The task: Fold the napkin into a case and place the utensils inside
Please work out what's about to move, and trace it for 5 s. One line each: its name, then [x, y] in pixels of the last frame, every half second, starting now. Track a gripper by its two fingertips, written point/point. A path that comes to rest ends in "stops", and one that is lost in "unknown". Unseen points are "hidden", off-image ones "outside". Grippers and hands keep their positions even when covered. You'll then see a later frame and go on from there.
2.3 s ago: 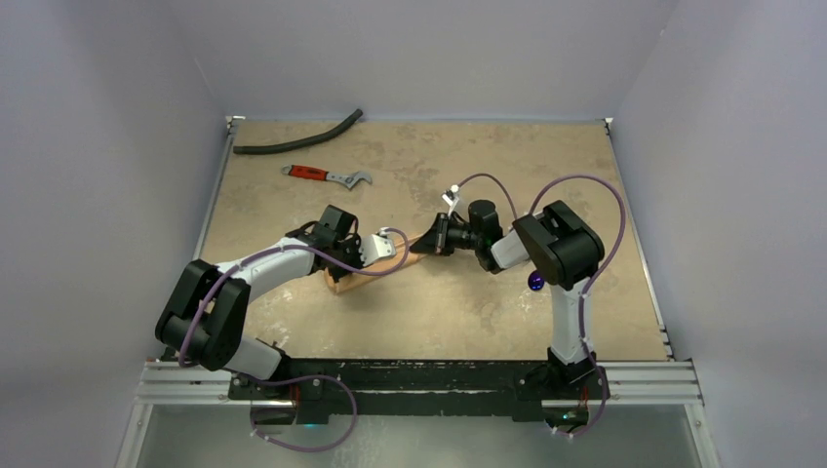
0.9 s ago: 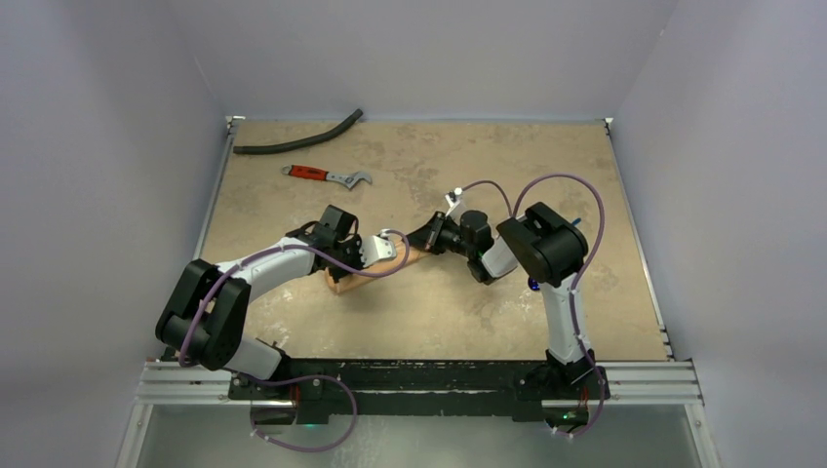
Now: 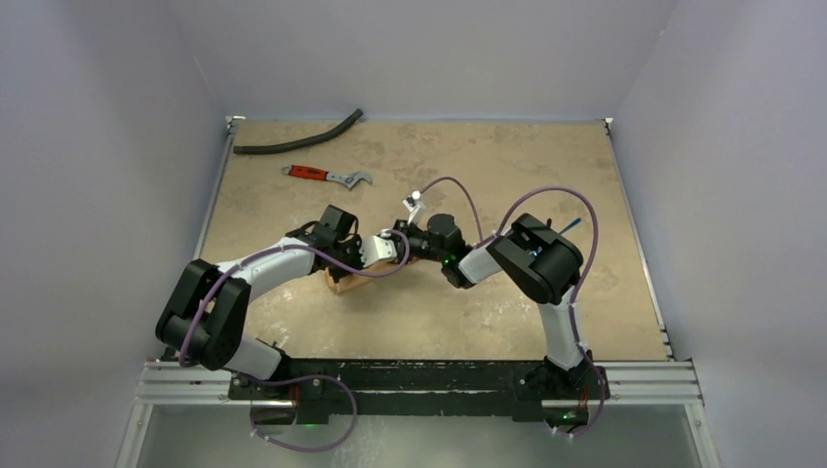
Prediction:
left gripper: [335, 281]/[341, 277] [335, 282]/[341, 278] [330, 280]/[337, 276] [327, 279]/[334, 275] [327, 280]/[333, 276] [326, 281]/[333, 277] [323, 281]/[330, 277] [322, 279]/[328, 276] stops
right gripper: [376, 251]/[379, 256] [364, 260]/[367, 265] [356, 264]/[358, 269] [352, 265]/[355, 270] [350, 266]/[353, 271] [348, 264]/[350, 269] [343, 262]/[346, 267] [339, 265]/[342, 271] stops

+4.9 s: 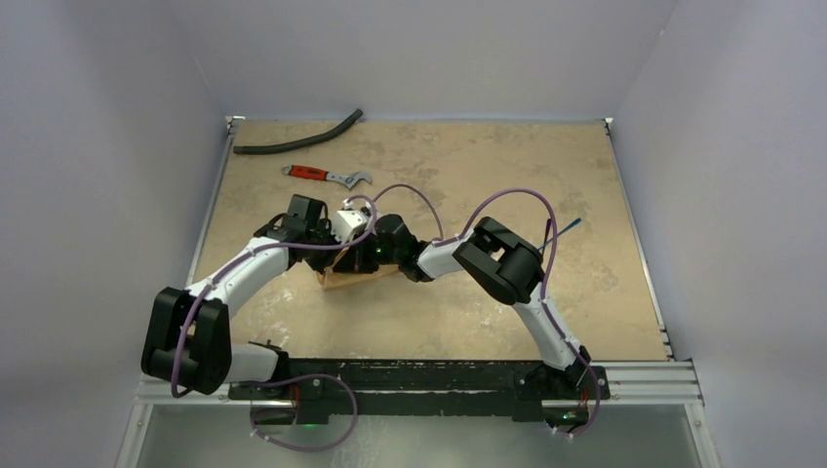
left gripper: [319, 274]/[326, 270] [317, 280]/[324, 276] [315, 287]/[322, 282] [314, 286]/[322, 282] [314, 286]/[322, 282] [314, 286]/[322, 282] [320, 281]/[346, 261] [332, 279]/[343, 255] [340, 233]/[312, 211] [342, 261]/[317, 236] [342, 273]/[319, 247]
right gripper: [333, 268]/[336, 273] [336, 266]/[339, 272] [339, 265]/[342, 270] [355, 263]/[358, 268] [347, 246]/[350, 251] [340, 252]/[343, 258] [338, 255]/[341, 260] stops

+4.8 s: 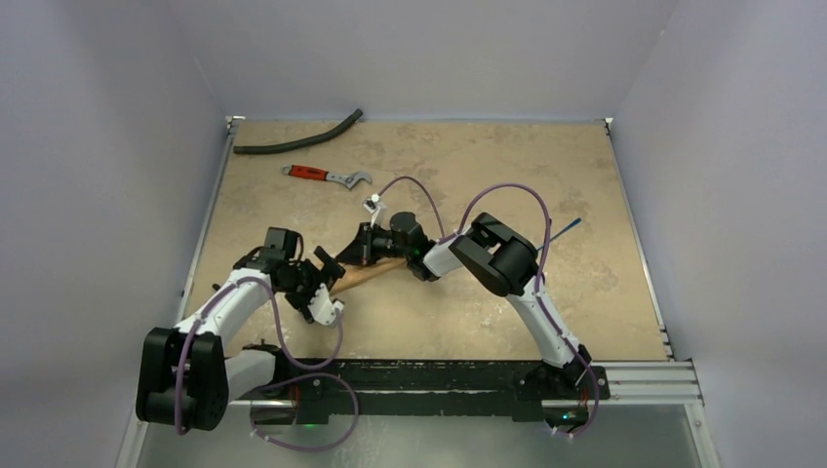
orange cloth napkin: [367, 266] [367, 266] [367, 266] [380, 256] [380, 256] [380, 256] [379, 254] [373, 251] [371, 265] [389, 297] [392, 292]
left gripper: [342, 273]/[319, 247] [342, 273]/[319, 248] [336, 278]/[331, 267] [340, 275]/[336, 269] [344, 277]/[340, 270] [344, 277]/[340, 270] [344, 274]/[340, 267] [344, 263]/[342, 256] [343, 257]/[347, 252] [349, 274]/[354, 270] [349, 269]/[355, 265]
right gripper: [335, 257]/[337, 262] [335, 257]/[337, 262] [335, 256]/[337, 261] [384, 208]/[388, 213] [418, 255]/[439, 267] [407, 254]/[413, 300] [382, 247]/[386, 292] [375, 256]/[381, 277] [380, 273]/[387, 282] [393, 312]/[400, 311] [399, 301]/[405, 301]

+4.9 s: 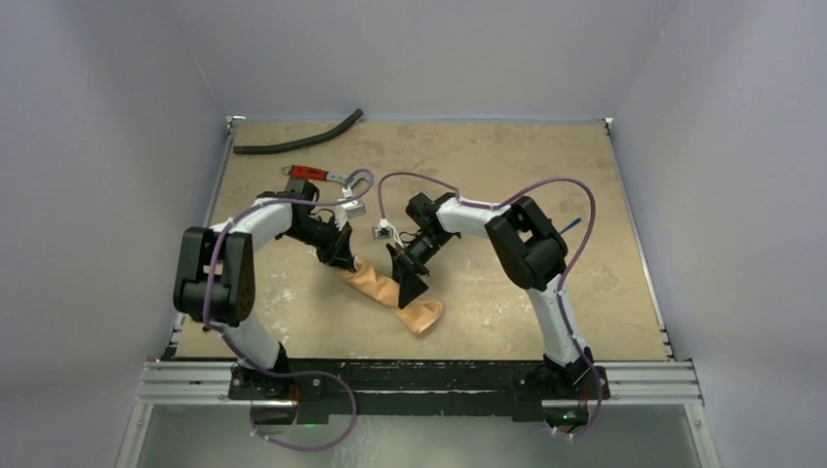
orange cloth napkin: [393, 295] [386, 275] [384, 271] [382, 268] [380, 266] [379, 264] [381, 266] [384, 267] [386, 267] [382, 264] [377, 262]
left gripper: [350, 270]/[355, 266] [345, 264]/[350, 260] [343, 262]/[348, 258] [345, 255]/[350, 251] [348, 244]/[354, 240] [351, 238]/[357, 234] [347, 251]/[354, 247] [344, 265]/[351, 261] [342, 267]/[354, 247] [336, 258]/[354, 221] [320, 234]/[342, 195]
right gripper: [398, 308]/[404, 306] [403, 261]/[408, 264] [400, 267]/[404, 269] [399, 270]/[403, 272] [401, 271]/[405, 274] [401, 273]/[405, 275] [391, 272]/[394, 275] [380, 272]/[384, 274] [379, 263]/[382, 266] [410, 231]/[420, 242] [492, 215]/[514, 234]

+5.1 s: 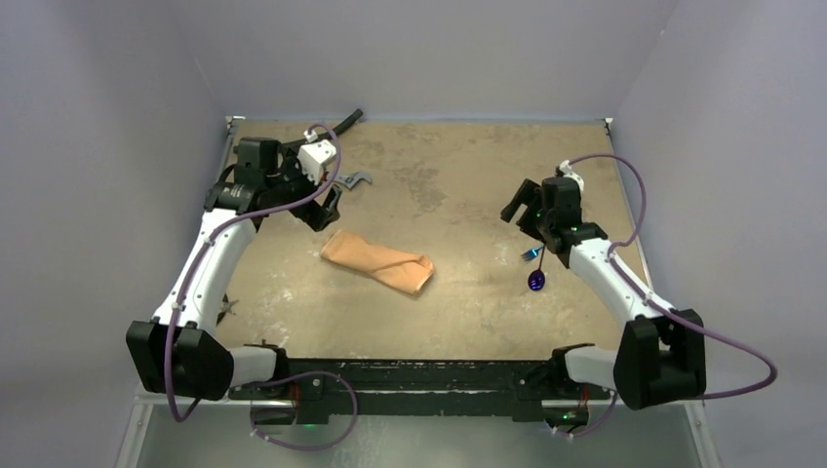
blue metallic fork: [550, 239] [550, 239] [550, 239] [553, 235] [469, 221] [427, 282] [427, 288] [427, 293] [417, 284] [407, 277] [396, 273]
left gripper: [318, 230]/[340, 191] [319, 215]/[336, 176] [319, 207]/[333, 168] [319, 207]/[333, 168] [322, 209]/[336, 169] [325, 239]/[337, 204] [325, 242]/[334, 223] [324, 246]/[332, 242] [324, 250]/[331, 246] stops
right gripper: [504, 216]/[527, 235] [523, 228]/[547, 248] [539, 233]/[554, 248] [545, 231]/[554, 241] [467, 221]/[471, 229] [425, 282]/[430, 287] [424, 287]/[430, 291] [424, 292]/[430, 296] [415, 284]/[421, 288] [405, 278]/[412, 282] [395, 275]/[401, 280]

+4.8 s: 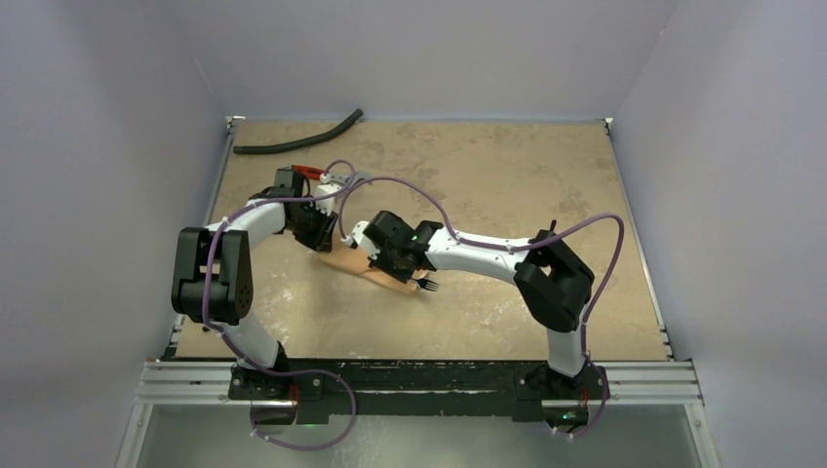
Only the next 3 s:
blue metallic fork: [399, 274] [391, 273] [385, 271] [384, 271] hidden hidden [381, 270]
right gripper: [398, 275]/[404, 279] [390, 275]/[397, 280] [392, 274]/[392, 283] [420, 289]/[423, 298] [417, 289]/[424, 296] [416, 286]/[423, 293] [426, 293]/[433, 300]

